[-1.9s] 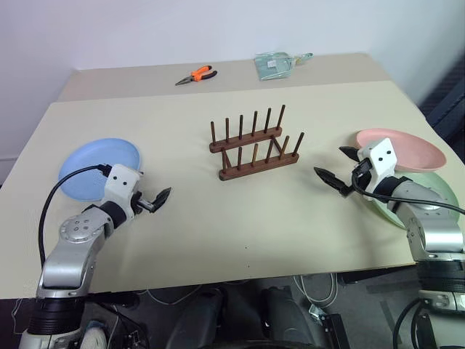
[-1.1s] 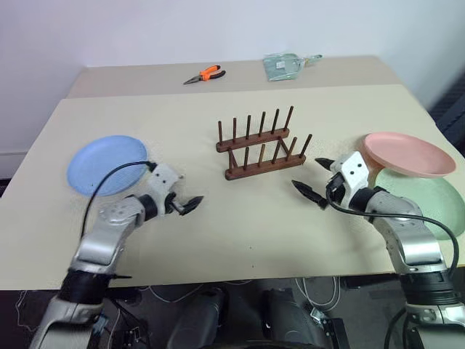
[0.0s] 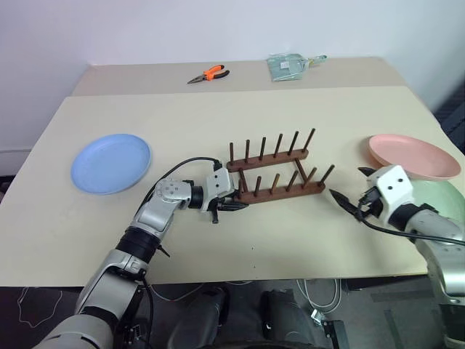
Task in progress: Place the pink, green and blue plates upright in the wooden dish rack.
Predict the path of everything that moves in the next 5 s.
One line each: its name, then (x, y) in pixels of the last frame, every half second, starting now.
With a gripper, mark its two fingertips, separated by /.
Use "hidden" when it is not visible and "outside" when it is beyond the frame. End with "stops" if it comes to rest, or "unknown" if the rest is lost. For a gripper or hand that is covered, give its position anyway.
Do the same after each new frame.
wooden dish rack: (278, 169) (276, 176) (278, 175) (270, 154) (269, 153) (269, 151) (267, 151) (272, 151) stops
pink plate: (415, 157) (405, 153) (407, 154) (403, 154) (404, 153) (404, 151) (371, 90) (344, 87) (325, 114) (320, 129) (318, 128)
green plate: (427, 205) (417, 200) (418, 201) (416, 201) (416, 200) (416, 200) (414, 198) (421, 202) (425, 204) (426, 204) (414, 192)
blue plate: (111, 164) (102, 168) (106, 167) (105, 167) (105, 167) (104, 167) (102, 168) (106, 166) stops
left gripper: (249, 205)/(240, 191) (227, 214)/(219, 190) (254, 218)/(251, 214) (250, 188)/(247, 184) (251, 194)/(248, 191) (252, 201)/(249, 197) (244, 193)/(242, 189) (238, 189)/(235, 185) (237, 189)/(234, 185) (239, 192)/(237, 187) (242, 195)/(239, 190)
right gripper: (329, 189)/(357, 168) (338, 205)/(355, 189) (310, 208)/(312, 205) (299, 181)/(303, 178) (354, 169)/(358, 167) (408, 158)/(413, 156) (363, 118)/(368, 117) (335, 109)/(340, 108) (320, 117)/(337, 112) (356, 119)/(381, 112) (353, 189)/(377, 186)

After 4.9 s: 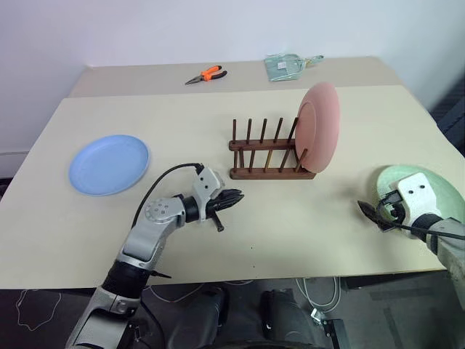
wooden dish rack: (274, 151) (274, 151) (274, 151) (273, 151) (267, 150) (266, 150) (265, 150) (266, 151) (265, 151) (262, 151) (261, 151)
pink plate: (318, 128) (318, 128) (318, 128) (317, 128) (311, 126) (310, 126) (309, 126) (310, 126) (308, 126) (303, 126) (303, 125)
green plate: (424, 202) (374, 151) (325, 101) (285, 66) (277, 110) (274, 125) (273, 127) (275, 127) (273, 127) (268, 127) (268, 127)
blue plate: (109, 165) (109, 165) (108, 165) (108, 165) (102, 168) (100, 169) (99, 169) (103, 168) (138, 144) (187, 106) (189, 100)
left gripper: (244, 196)/(242, 191) (232, 191)/(229, 187) (219, 186)/(216, 182) (209, 183)/(206, 179) (213, 183)/(210, 180) (215, 183)/(212, 180) (122, 164)/(109, 164) (78, 173)/(67, 173) (105, 157)/(101, 156) (146, 106)/(143, 103) (111, 79)/(98, 85)
right gripper: (357, 201)/(384, 198) (333, 140)/(352, 138) (308, 80)/(320, 79) (287, 37)/(293, 37) (278, 78)/(283, 77) (268, 72)/(291, 70) (220, 103)/(242, 68) (196, 132)/(213, 83) (195, 155)/(205, 111) (196, 165)/(196, 138) (195, 152)/(191, 146)

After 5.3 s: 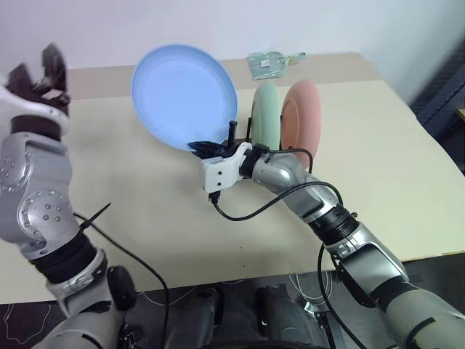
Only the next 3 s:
wooden dish rack: (259, 151) (263, 150) (263, 150) (262, 150) (264, 150) (269, 150) (270, 151)
pink plate: (301, 125) (306, 127) (305, 126) (304, 126) (306, 126) (313, 128) (314, 127)
green plate: (266, 127) (271, 127) (270, 127) (270, 127) (271, 127) (278, 127) (278, 127)
blue plate: (184, 97) (211, 74) (227, 103) (233, 127) (236, 127) (241, 128) (241, 127)
left gripper: (52, 44)/(23, 63) (174, 179)/(149, 172) (196, 188)/(173, 177) (202, 189)/(179, 178) (201, 187)/(179, 175) (184, 183)/(161, 171) (162, 197)/(139, 188)
right gripper: (191, 151)/(187, 144) (201, 98)/(216, 95) (213, 103)/(229, 101) (214, 111)/(236, 104) (233, 91)/(265, 67) (321, 80)/(357, 52) (327, 177)/(351, 161)

